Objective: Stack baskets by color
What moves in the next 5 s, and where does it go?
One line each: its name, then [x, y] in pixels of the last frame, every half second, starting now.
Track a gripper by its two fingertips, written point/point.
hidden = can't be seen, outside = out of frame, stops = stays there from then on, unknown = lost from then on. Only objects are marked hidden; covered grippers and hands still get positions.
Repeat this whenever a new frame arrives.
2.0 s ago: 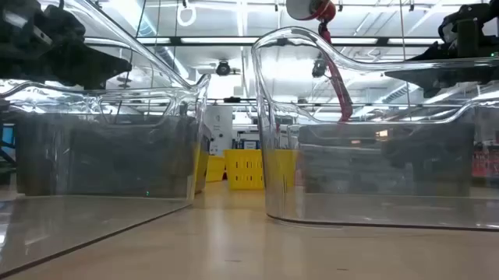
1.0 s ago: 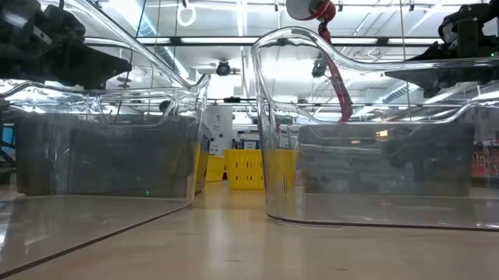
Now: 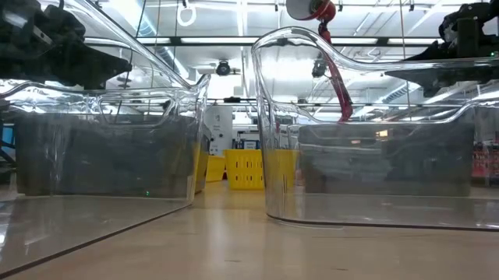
robot's left gripper: [128, 67]/[126, 65] [128, 68]/[126, 65] [128, 67]/[126, 65] [128, 62]/[127, 59] [130, 34]/[129, 31] [120, 6]/[118, 3] [117, 1]/outside [119, 3]/[117, 0] [121, 9]/[120, 6] stops
robot's right gripper: [384, 70]/[383, 70] [389, 36]/[388, 37] [387, 36]/[386, 37] [376, 48]/[375, 50] [375, 47]/[373, 49] [380, 41]/[371, 54] [377, 35]/[358, 67] outside/[380, 36] [480, 30]/[426, 75] outside/[432, 109] outside/[456, 140]

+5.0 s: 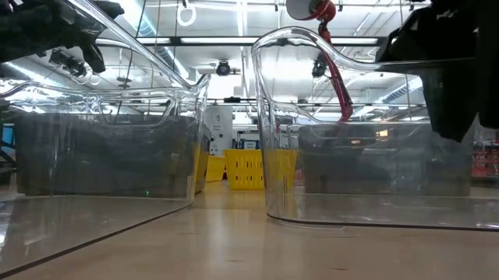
clear plastic bin: [394, 140] [392, 142] [391, 105] [388, 68] [375, 42] [363, 49] [362, 72] [368, 84] [373, 96] [370, 107] [371, 134]
robot's left gripper: [122, 9]/[121, 7] [122, 9]/[121, 7] [122, 9]/[121, 7] [122, 9]/[121, 7] [122, 9]/[121, 7] [122, 9]/[121, 7] [125, 17]/[123, 14] stops
robot's right gripper: outside/[456, 140] [468, 137]/[464, 138] [478, 103]/[476, 104] outside outside [353, 37]/[353, 37] [363, 78]/[363, 78] [366, 100]/[365, 100] [366, 93]/[365, 93] [360, 99]/[360, 100] [365, 118]/[364, 118]

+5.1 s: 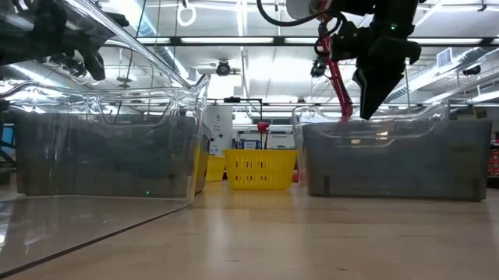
clear plastic bin: [74, 146] [74, 146] [74, 146] [74, 146] [74, 146] [74, 146] [72, 145] [70, 144] [73, 137] [124, 105] [222, 66]
robot's left gripper: [126, 21]/[125, 19] [124, 16]/[123, 14] outside [132, 47]/[124, 32] [144, 53]/[132, 34] [149, 99]/[136, 87] [145, 108]/[130, 98] [144, 108]/[137, 105] [144, 107]/[143, 107] [165, 74]/[164, 73] [191, 71]/[191, 71]
robot's right gripper: [365, 118]/[364, 119] [342, 107]/[339, 109] [311, 82]/[311, 85] [319, 74]/[318, 78] [321, 77]/[321, 80] [321, 76]/[320, 79] [321, 76]/[320, 79] [319, 75]/[318, 78] [319, 75]/[319, 78] [329, 75]/[327, 78] [340, 50]/[334, 55]

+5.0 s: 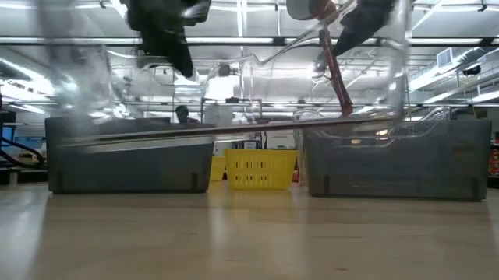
clear plastic bin: [222, 66] [300, 54] [300, 48] [294, 85] [299, 102] [307, 103] [316, 101] [325, 93] [338, 61] [364, 33] [371, 35]
robot's left gripper: [191, 71]/[191, 71] [204, 56]/[205, 54] [186, 47]/[186, 46] [162, 88]/[163, 88] [172, 108]/[173, 108] [183, 110]/[184, 109] [208, 98]/[210, 97] [202, 103]/[226, 80] [218, 61]/[236, 29] [240, 14]/outside [267, 30]/[276, 10]
robot's right gripper: [340, 50]/[334, 55] [353, 35]/[341, 38] [364, 17]/[349, 22] outside outside outside/[456, 42] outside outside outside outside outside

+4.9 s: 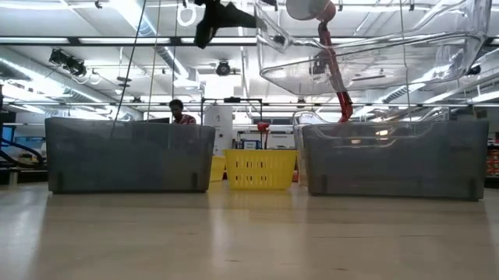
clear plastic bin: [370, 35] [372, 42] [365, 71] [367, 88] [368, 90] [373, 93] [374, 133] stops
robot's left gripper: [267, 26]/[276, 4] [272, 42]/[280, 25] [286, 63]/[293, 49] [291, 74]/[299, 63] [293, 75]/[301, 62] [296, 72]/[304, 58] [292, 73]/[301, 59] [248, 77]/[248, 73] [231, 76]/[224, 71] [224, 62]/[209, 56] [223, 64]/[209, 62]
robot's right gripper: outside [462, 13]/[461, 13] [435, 43]/[435, 43] [436, 58]/[435, 58] [434, 64]/[433, 64] [440, 67]/[427, 66] [445, 68]/[425, 67] [417, 54]/[403, 56] [389, 19]/[379, 32] outside outside

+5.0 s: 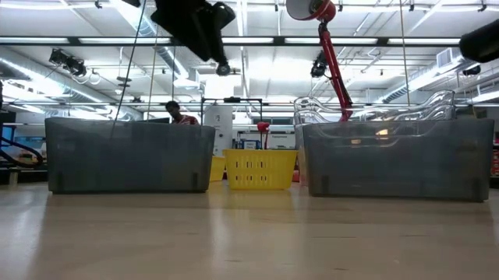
yellow slotted basket: hidden hidden hidden hidden [476, 119] [446, 143] [439, 163] [440, 166] [441, 170] [430, 166] [386, 149]
robot's left gripper: [223, 64]/[209, 62] [233, 75]/[217, 70] [222, 34]/[208, 28] [209, 36]/[196, 29] [201, 26]/[188, 15] [199, 28]/[186, 17] [200, 29]/[187, 17] [195, 40]/[183, 31] [195, 41]/[182, 32] [185, 40]/[172, 33] [162, 26]/[146, 16]
robot's right gripper: outside outside outside outside outside [461, 102]/[461, 102] [437, 148]/[437, 148] [433, 138]/[419, 146] [435, 131]/[420, 140] [450, 178]/[436, 182] [365, 150]/[365, 151]

